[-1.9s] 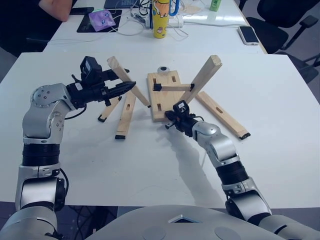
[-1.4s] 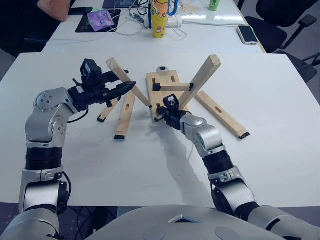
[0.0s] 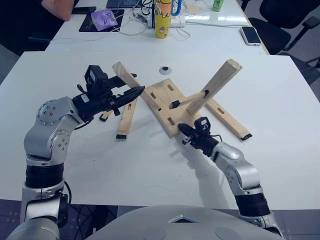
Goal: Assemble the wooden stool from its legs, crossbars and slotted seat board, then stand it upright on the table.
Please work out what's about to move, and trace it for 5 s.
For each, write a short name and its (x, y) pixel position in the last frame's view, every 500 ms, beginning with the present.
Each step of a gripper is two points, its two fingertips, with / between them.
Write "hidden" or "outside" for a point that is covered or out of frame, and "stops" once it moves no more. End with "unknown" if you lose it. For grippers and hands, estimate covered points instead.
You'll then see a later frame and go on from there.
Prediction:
long wooden stool leg: (137, 86) (150, 94) (156, 104) (159, 103) (162, 102) (164, 101) stops
left gripper: (137, 75)/(145, 87) (150, 82)/(159, 94) (157, 93)/(165, 104) (160, 93)/(168, 104) (163, 92)/(171, 103) (165, 92)/(173, 103) stops
right gripper: (178, 125)/(179, 124) (186, 118)/(187, 116) (184, 115)/(186, 113) (181, 115)/(183, 113) (178, 116)/(180, 114) (176, 117)/(178, 115) (175, 115)/(177, 114) (174, 114)/(176, 112) (176, 108)/(178, 107) (182, 96)/(184, 94) (184, 98)/(186, 96)

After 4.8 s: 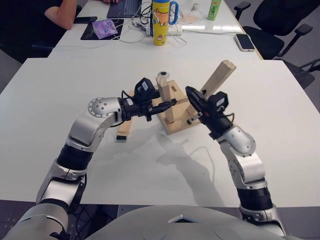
slotted wooden seat board: (171, 107) (171, 107) (170, 106) (169, 106) (168, 106) (167, 106) (166, 105) (164, 105) (162, 103) (161, 101) (161, 98)
long wooden stool leg: (165, 100) (165, 100) (161, 98) (158, 97) (157, 97) (154, 96) (150, 95) (150, 97) (149, 96) (149, 93) (149, 90)
long wooden stool leg: (211, 88) (211, 88) (209, 88) (207, 88) (205, 88) (203, 90) (201, 90) (199, 89) (198, 86) (197, 82) (196, 78)
short black-tipped wooden crossbar: (189, 97) (188, 97) (185, 97) (183, 97) (180, 98) (178, 98) (175, 98) (174, 98) (173, 95) (173, 92) (172, 89)
left gripper: (166, 92)/(174, 103) (166, 92)/(173, 103) (163, 93)/(170, 104) (122, 57)/(136, 69) outside (169, 44)/(176, 44) (147, 9)/(156, 9) (149, 31)/(154, 32) (143, 51)/(147, 52) (131, 69)/(135, 70) (119, 88)/(122, 89)
right gripper: (186, 88)/(188, 86) (182, 112)/(184, 110) (177, 117)/(179, 115) (175, 116)/(177, 115) (173, 116)/(175, 114) (170, 116)/(172, 114) (167, 116)/(169, 114) (166, 114)/(168, 112) (169, 113)/(171, 111) (175, 111)/(177, 109) (180, 109)/(182, 108)

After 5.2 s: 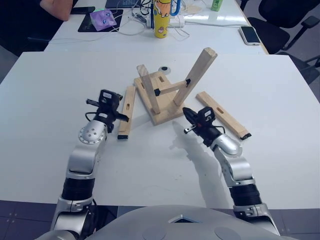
slotted wooden seat board: (161, 97) (161, 97) (161, 98) (162, 98) (162, 98) (162, 98) (163, 98) (163, 98) (162, 99) (161, 103) (162, 106)
long wooden stool leg: (149, 89) (146, 89) (139, 86) (136, 83) (137, 84) (138, 84) (139, 84) (140, 84) (137, 83) (128, 82) (128, 78)
long wooden stool leg: (195, 76) (194, 77) (190, 82) (189, 87) (190, 87) (190, 86) (191, 86) (191, 86) (187, 89) (175, 97) (165, 103)
short black-tipped wooden crossbar: (172, 88) (171, 88) (165, 90) (162, 91) (163, 91) (163, 91) (164, 91) (166, 91) (162, 92) (153, 95) (147, 94)
left gripper: (114, 95)/(118, 96) (135, 113)/(137, 115) (143, 115)/(144, 117) (140, 113)/(142, 115) (111, 88)/(114, 89) (103, 59)/(106, 59) (107, 67)/(110, 67) (113, 83)/(115, 83) (139, 118)/(140, 120) (148, 121)/(149, 123) (147, 118)/(149, 120)
right gripper: (182, 109)/(185, 107) (189, 105)/(191, 103) (181, 112)/(183, 110) (179, 118)/(181, 116) (203, 99)/(205, 98) (230, 56)/(233, 55) (217, 66)/(220, 65) (194, 91)/(197, 89) (181, 94)/(183, 92) (163, 96)/(165, 94) (154, 98)/(155, 95)

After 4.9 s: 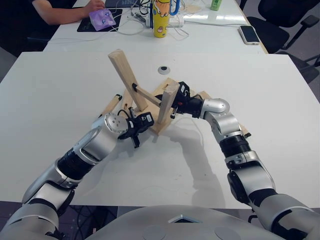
slotted wooden seat board: (162, 106) (163, 106) (164, 107) (167, 109) (171, 115) (174, 119) (175, 118) (174, 119) (171, 119) stops
long wooden stool leg: (127, 79) (131, 73) (131, 74) (134, 74) (148, 70) (158, 67) (168, 65) (186, 66) (198, 69) stops
long wooden stool leg: (167, 103) (156, 103) (155, 104) (155, 105) (146, 102) (139, 97) (139, 88) (145, 77) (152, 70) stops
short black-tipped wooden crossbar: (149, 95) (143, 91) (142, 91) (143, 91) (148, 89) (151, 86) (155, 82) (166, 77) (174, 75) stops
left gripper: (149, 120)/(150, 122) (141, 108)/(142, 110) (138, 106)/(139, 108) (150, 128)/(151, 130) (150, 124)/(151, 126) (147, 119)/(148, 121) (146, 112)/(148, 114) (150, 107)/(151, 109) (139, 105)/(143, 108) (110, 102)/(120, 105) (99, 103)/(111, 106)
right gripper: (154, 97)/(156, 95) (151, 98)/(153, 95) (185, 92)/(187, 90) (191, 104)/(192, 102) (190, 121)/(191, 119) (192, 117)/(193, 115) (196, 104)/(198, 102) (193, 118)/(194, 116) (192, 120)/(193, 118) (198, 109)/(200, 107) (196, 104)/(199, 102)

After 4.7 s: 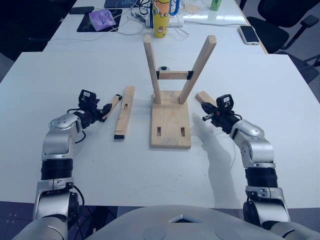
short black-tipped wooden crossbar: (110, 109) (110, 109) (110, 109) (110, 109) (142, 101) (155, 98) (159, 98) (165, 101) (194, 100) (230, 95) (229, 98)
left gripper: (98, 101)/(111, 104) (100, 104)/(111, 108) (102, 108)/(111, 111) (103, 111)/(110, 115) (133, 104)/(141, 112) (147, 102)/(155, 109) (151, 101)/(158, 108) (149, 96)/(159, 105) (140, 89)/(157, 102) (138, 89)/(158, 104) (141, 89)/(161, 104)
right gripper: (201, 104)/(203, 103) (193, 105)/(197, 102) (186, 106)/(191, 102) (178, 106)/(185, 102) (171, 96)/(177, 95) (168, 78)/(171, 81) (170, 77)/(173, 80) (174, 79)/(177, 81) (202, 79)/(206, 79) (236, 75)/(241, 74) (234, 80)/(239, 78)

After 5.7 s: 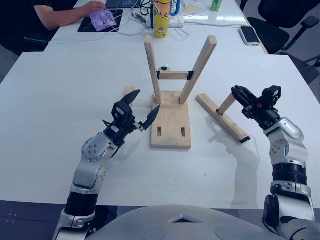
left gripper: (141, 90)/(161, 105) (140, 91)/(159, 106) (140, 92)/(160, 107) (142, 92)/(161, 106) (141, 89)/(160, 104) (141, 89)/(160, 103) (140, 90)/(160, 104) (140, 91)/(160, 105) (142, 90)/(161, 103) (138, 93)/(158, 106) (134, 94)/(155, 106)
right gripper: (231, 88)/(235, 86) (228, 89)/(232, 86) (228, 77)/(234, 74) (240, 37)/(244, 34) (231, 59)/(234, 57) (227, 61)/(230, 60) (229, 57)/(232, 55) (233, 52)/(236, 51) (242, 51)/(245, 50) (241, 105)/(249, 100) (227, 121)/(238, 112)

